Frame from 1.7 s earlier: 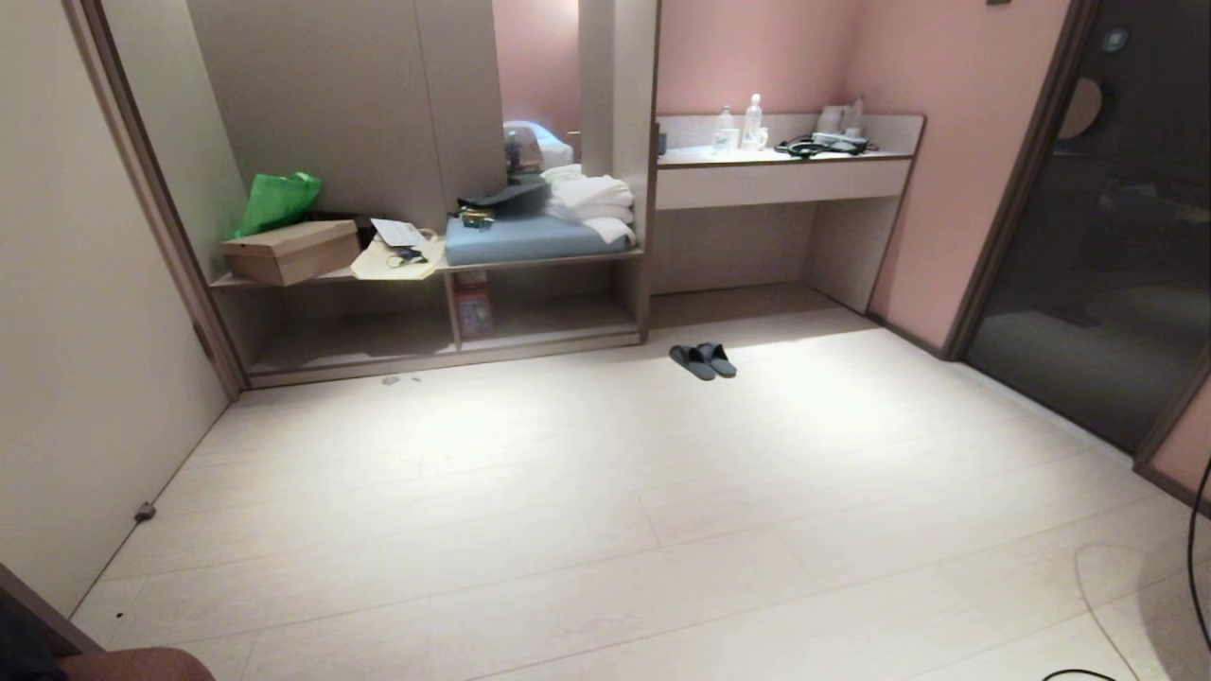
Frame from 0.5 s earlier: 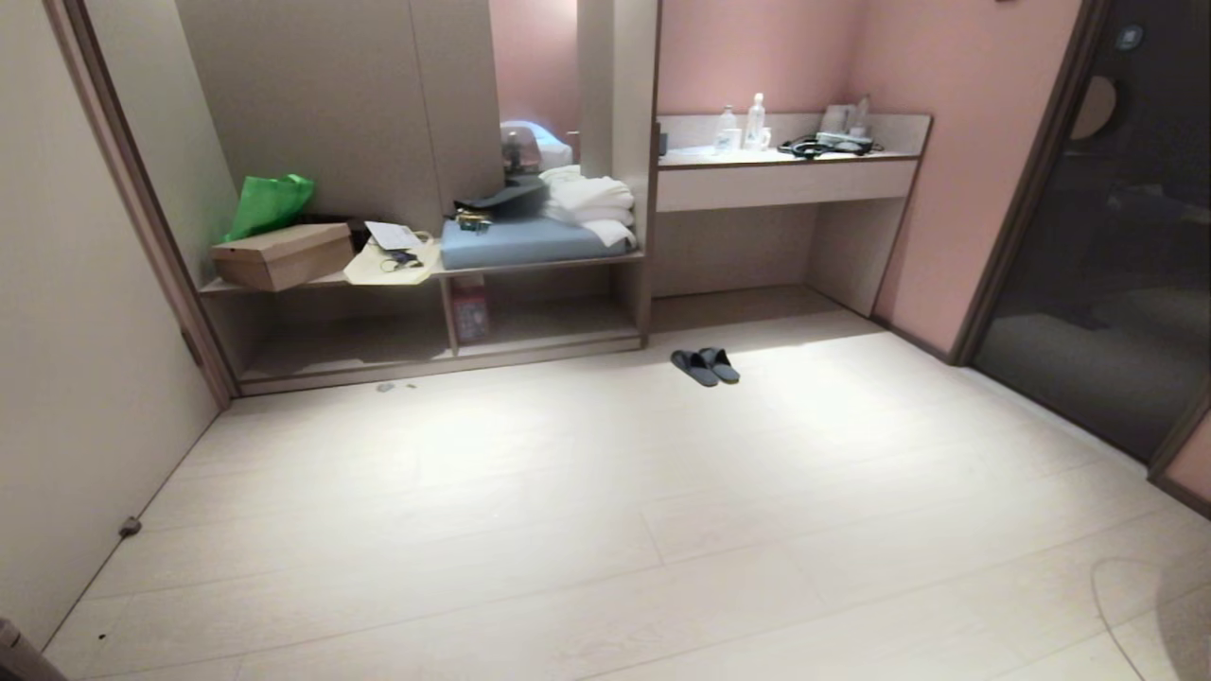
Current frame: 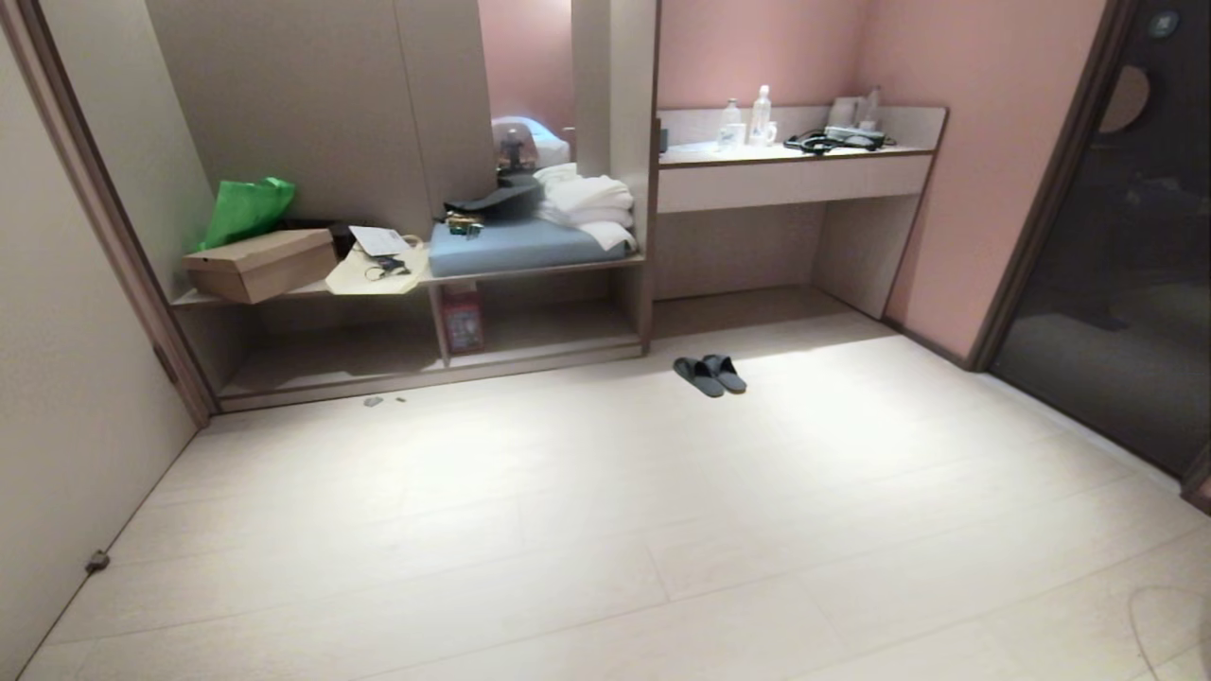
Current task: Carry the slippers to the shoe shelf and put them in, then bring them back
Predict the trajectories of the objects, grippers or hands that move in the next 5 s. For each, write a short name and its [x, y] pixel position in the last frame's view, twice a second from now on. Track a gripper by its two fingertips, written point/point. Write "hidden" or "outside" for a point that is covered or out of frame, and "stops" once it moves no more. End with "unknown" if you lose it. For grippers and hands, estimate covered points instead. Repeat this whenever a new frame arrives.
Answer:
black slipper: [698, 376] [703, 394] [709, 411] [715, 428] [722, 447] [730, 470] [739, 495] [750, 523] [761, 552] [782, 577] [825, 595]
black slipper: [725, 373] [731, 390] [737, 407] [745, 424] [754, 443] [765, 465] [775, 489] [788, 516] [801, 544] [826, 569] [873, 590]

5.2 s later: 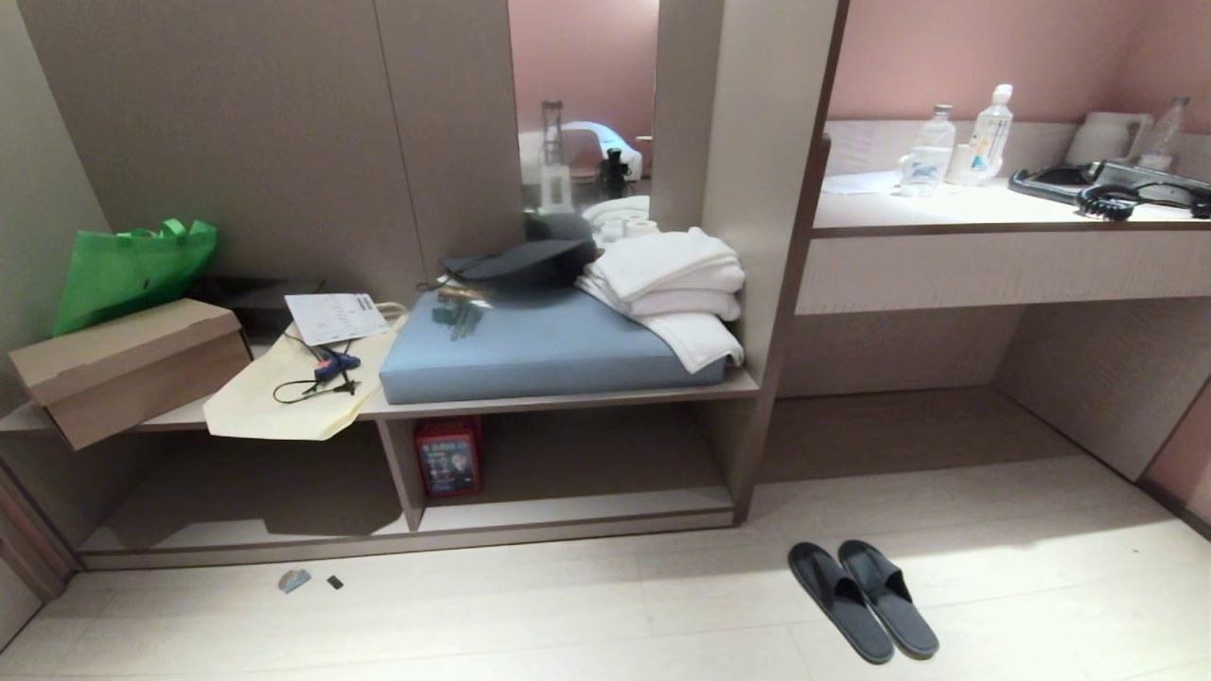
black slipper: [840, 602] [840, 602] [831, 598] [797, 601] [766, 604] [735, 606] [721, 593] [721, 566] [724, 535] [727, 505] [732, 478]
black slipper: [889, 598] [889, 598] [878, 594] [844, 598] [814, 601] [784, 604] [771, 590] [772, 562] [775, 533] [778, 503] [786, 475]

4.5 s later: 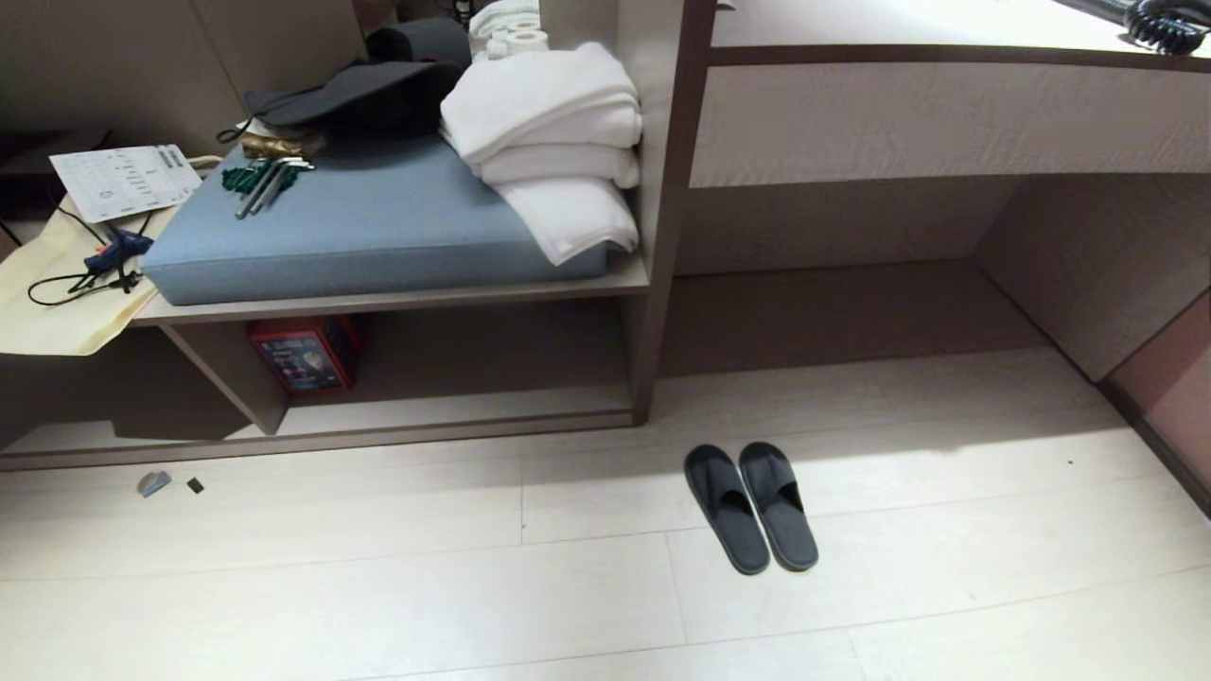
black slipper: [727, 507] [731, 479] [736, 452] [743, 424] [752, 395] [762, 367] [777, 339] [796, 307] [820, 274] [849, 243] [857, 233]
black slipper: [778, 505] [786, 477] [793, 448] [804, 420] [816, 392] [831, 363] [852, 335] [881, 303] [919, 269] [959, 237] [970, 229]

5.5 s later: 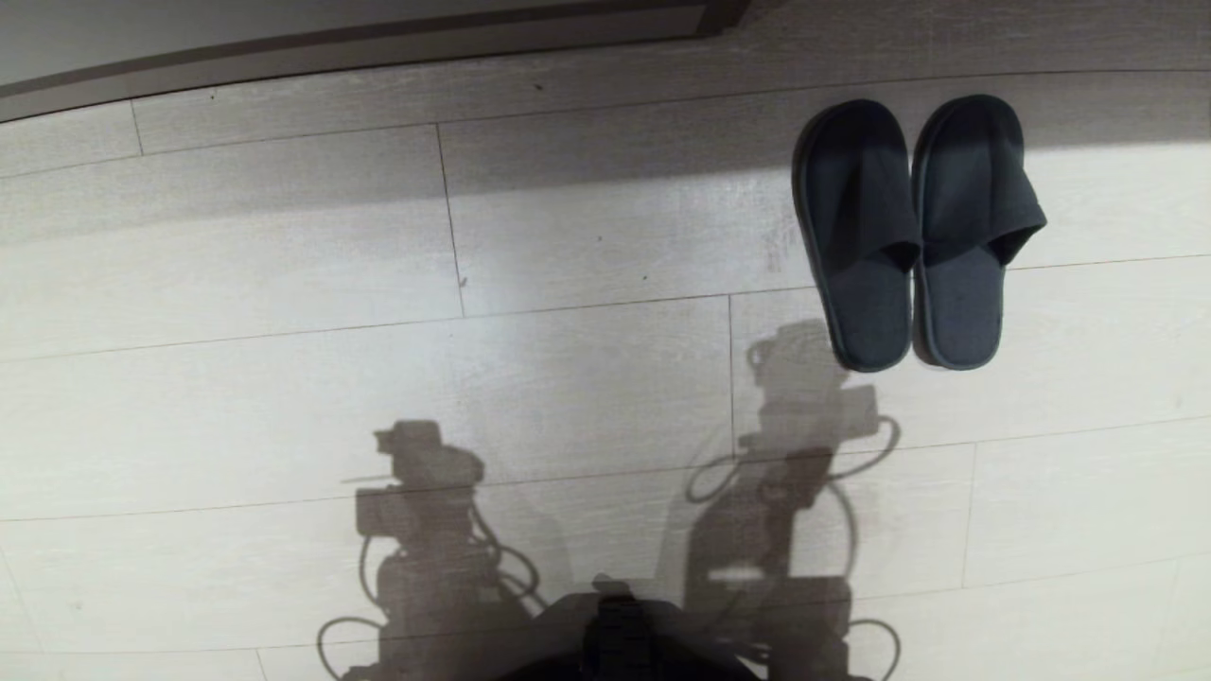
robot's right gripper: outside [1036, 331]/[1090, 321] [930, 285]/[1015, 276] [899, 277]/[997, 260] [884, 261]/[985, 241] [873, 261]/[974, 241] [880, 271]/[985, 250] [886, 285]/[993, 264] [892, 278]/[1000, 258] [890, 265]/[995, 248] [888, 211]/[991, 203]

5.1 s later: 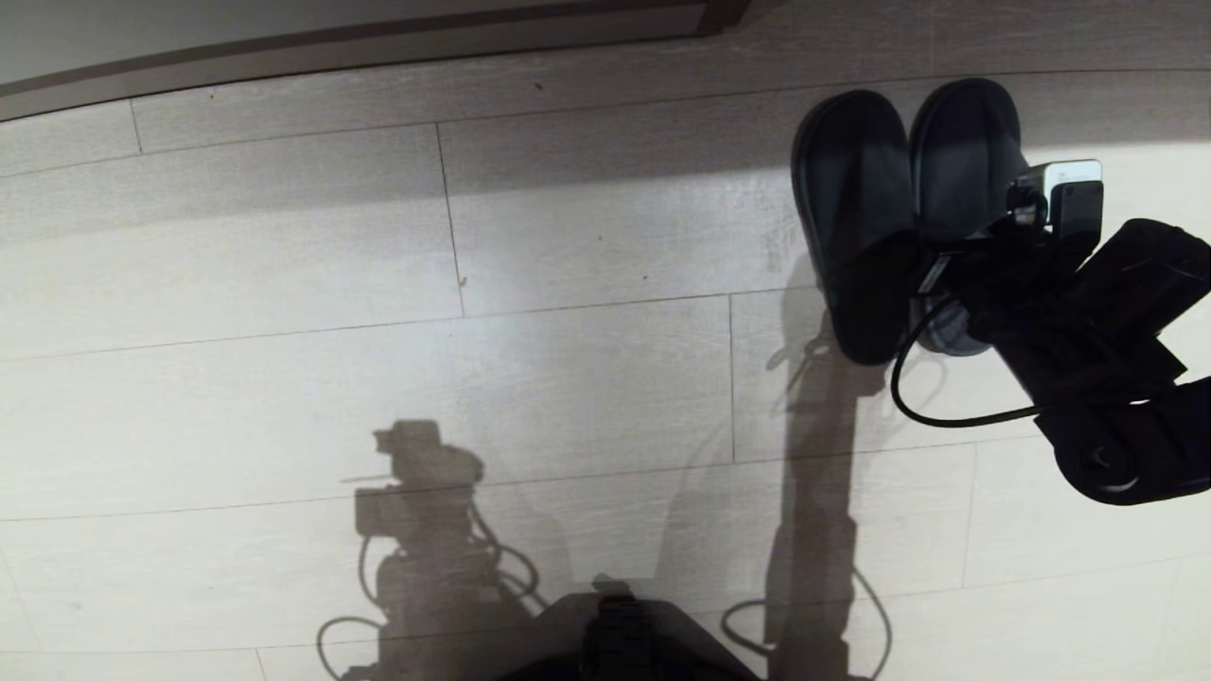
black slipper: [855, 225] [855, 225] [857, 224] [870, 214] [893, 197] [988, 193] [1150, 311] [1174, 459] [1144, 607] [1133, 668] [1135, 668]
black slipper: [965, 216] [965, 216] [966, 216] [977, 209] [997, 195] [1101, 190] hidden hidden [1207, 634] stops
robot's right gripper: [887, 213]/[990, 205] [873, 228]/[971, 222] [873, 203]/[967, 200] [907, 201]/[925, 201] [934, 180]/[937, 179] [1029, 151]/[1033, 151] [1199, 256]/[1204, 255] outside outside outside outside

